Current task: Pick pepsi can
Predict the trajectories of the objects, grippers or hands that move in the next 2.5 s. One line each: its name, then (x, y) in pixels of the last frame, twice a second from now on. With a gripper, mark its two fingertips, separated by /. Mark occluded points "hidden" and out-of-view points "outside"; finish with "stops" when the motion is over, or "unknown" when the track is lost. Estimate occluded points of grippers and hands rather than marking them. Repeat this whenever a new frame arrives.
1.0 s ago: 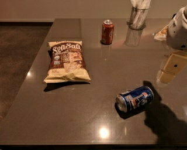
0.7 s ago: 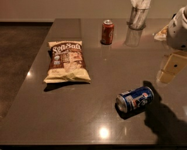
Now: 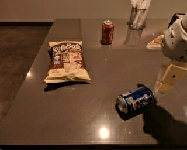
blue pepsi can: (135, 100) (135, 100) (135, 99) (135, 99) (135, 95) (135, 89)
robot gripper: (147, 46)/(158, 96) (134, 60)/(154, 111) (128, 73)/(149, 117) (124, 85)/(144, 119) (124, 86)/(140, 112) (126, 81)/(137, 102)

